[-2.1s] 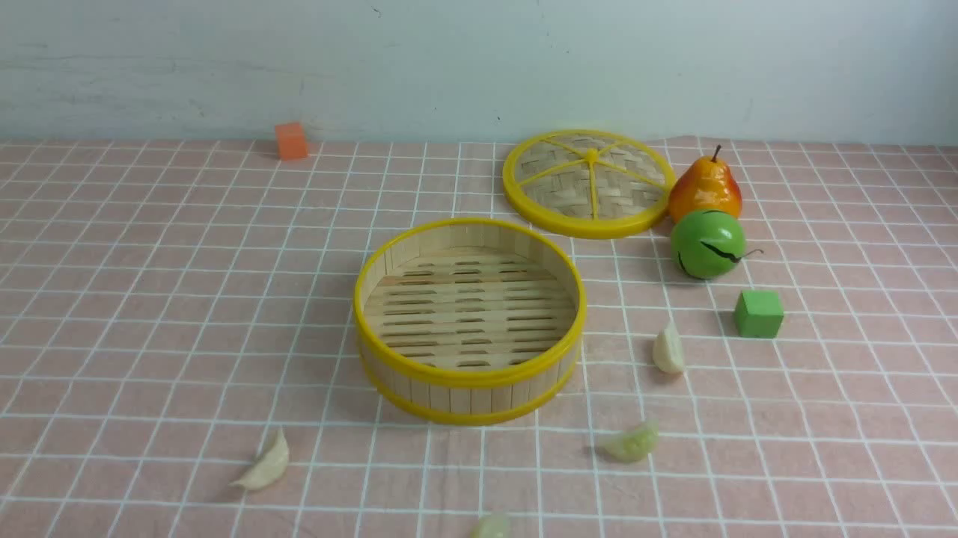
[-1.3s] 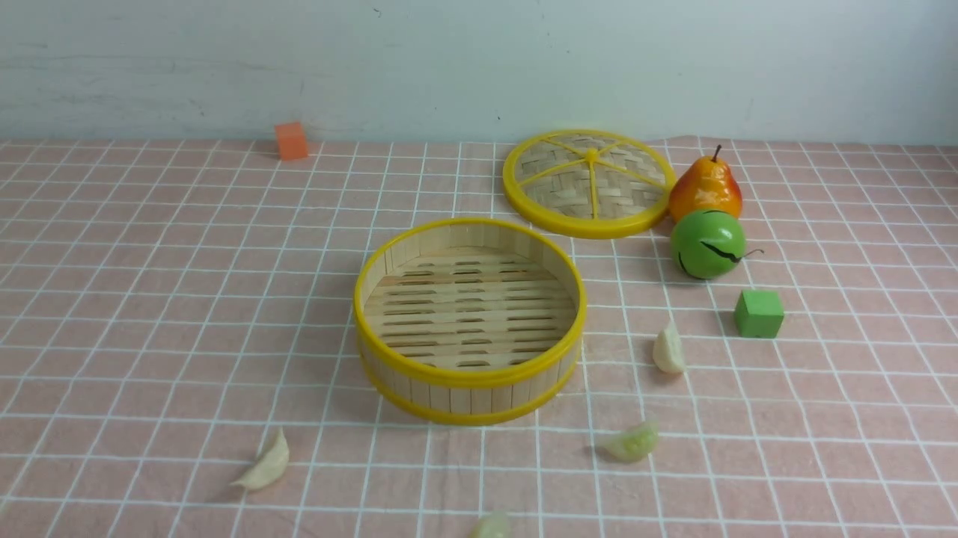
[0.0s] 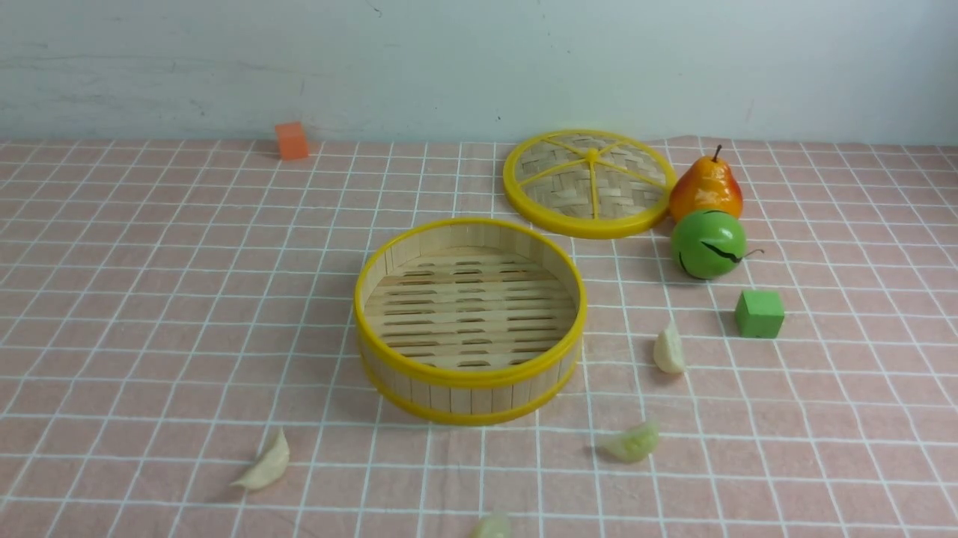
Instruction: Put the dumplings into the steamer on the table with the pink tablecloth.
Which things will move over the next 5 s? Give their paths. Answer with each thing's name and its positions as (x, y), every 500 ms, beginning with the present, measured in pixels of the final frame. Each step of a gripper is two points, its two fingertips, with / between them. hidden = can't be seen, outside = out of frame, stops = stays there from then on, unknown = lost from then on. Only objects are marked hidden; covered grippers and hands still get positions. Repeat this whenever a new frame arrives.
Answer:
white dumpling: (265, 463) (265, 463) (265, 463) (265, 463) (265, 463) (265, 463) (333, 407) (418, 337) (473, 297) (482, 304) hidden
robot's left gripper: outside outside outside (48, 470)/(51, 467) (181, 449)/(183, 449) (234, 443)/(304, 463) (245, 458)/(300, 468) (306, 430)/(335, 434) (508, 275)/(537, 278) (472, 293)/(529, 303) (493, 324)/(568, 352)
robot's right gripper: outside outside outside outside (862, 443)/(862, 443) outside outside (770, 537)/(771, 535) outside outside outside/(938, 529)

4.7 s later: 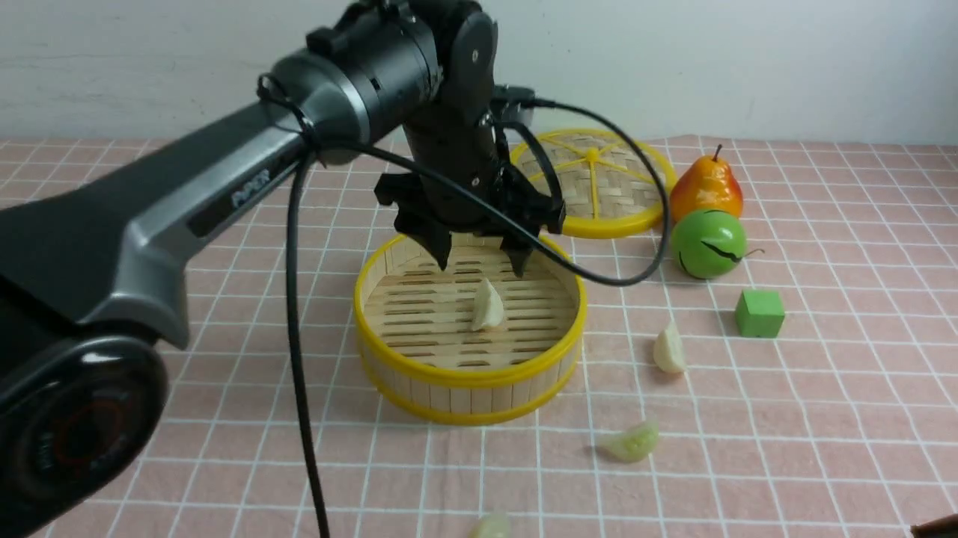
pale green dumpling: (491, 529) (491, 529) hidden (476, 468) (431, 321) (418, 305) stops
white dumpling: (669, 350) (669, 350) (669, 350) (669, 350) (669, 350) (669, 350) (669, 350) (669, 350) (669, 350) hidden (465, 345)
robot's left gripper: (461, 255)/(530, 268) (453, 442)/(528, 480) (461, 532)/outside (471, 524)/outside (425, 265)/(456, 272) (409, 314)/(442, 320) (366, 121)/(408, 124) (224, 167)/(224, 167) (103, 426)/(103, 426) (2, 446)/(2, 446) (6, 436)/(6, 436)
robot's right gripper: outside outside/(939, 529) outside outside outside outside (779, 460)/(795, 449) (636, 380)/(696, 363) (624, 364)/(673, 350) (648, 344)/(673, 336) (475, 314)/(497, 299)

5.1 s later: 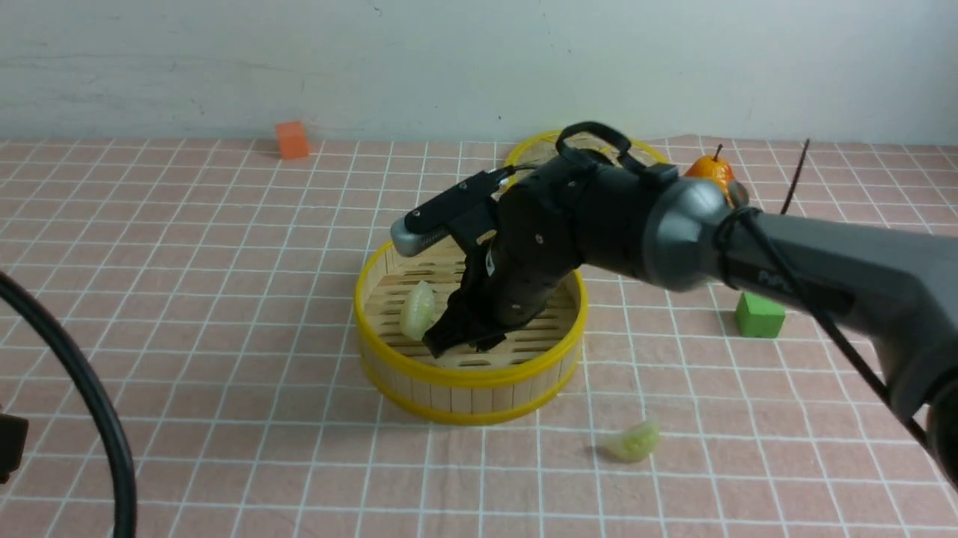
pale green dumpling: (632, 442) (632, 442) (632, 442) (632, 442) (631, 443) (630, 444) (598, 378) (557, 296) (536, 309) stops
robot's left gripper: (6, 436)/(6, 436) (5, 436)/(6, 436) (7, 438)/(9, 439) (13, 479)/(16, 480) (4, 491)/(7, 492) (6, 485)/(9, 486) (5, 483)/(9, 484) (3, 462)/(8, 464) (9, 494)/(14, 495) (48, 535)/(53, 537) (46, 535)/(53, 537)
robot's right gripper: (468, 334)/(490, 319) (486, 359)/(541, 318) (593, 425)/(646, 386) (617, 408)/(678, 404) (610, 457)/(666, 453) (604, 449)/(645, 439) (610, 435)/(632, 426) (540, 288)/(561, 281) (516, 303)/(558, 289) (594, 173)/(601, 170) (709, 250)/(709, 249)

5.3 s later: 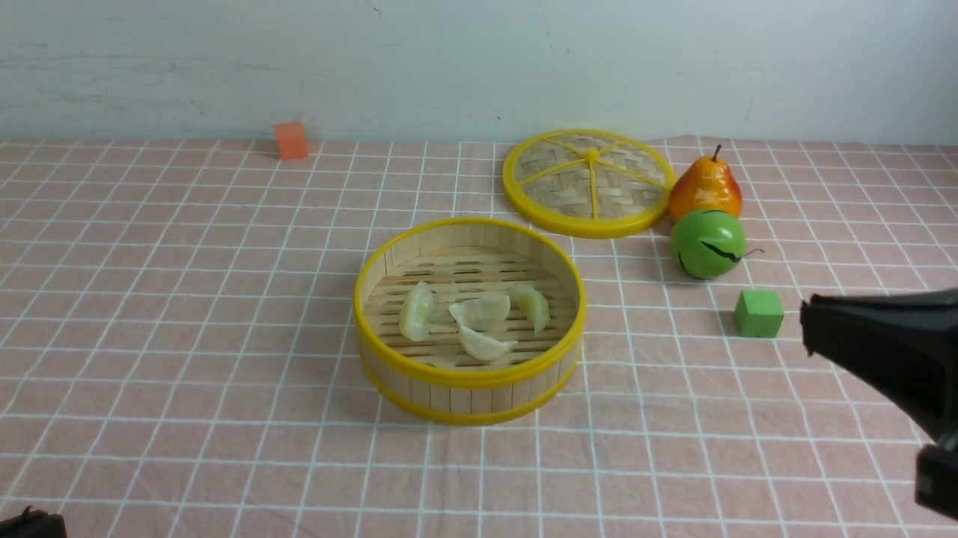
robot's left gripper: (46, 534)/(54, 537) (45, 534)/(55, 537) (44, 534)/(56, 537) (43, 533)/(57, 537) (42, 534)/outside (41, 535)/outside (39, 514)/(47, 516) outside outside stops
robot's right gripper: (803, 319)/(803, 319) (815, 401)/(816, 399) outside outside outside outside stops

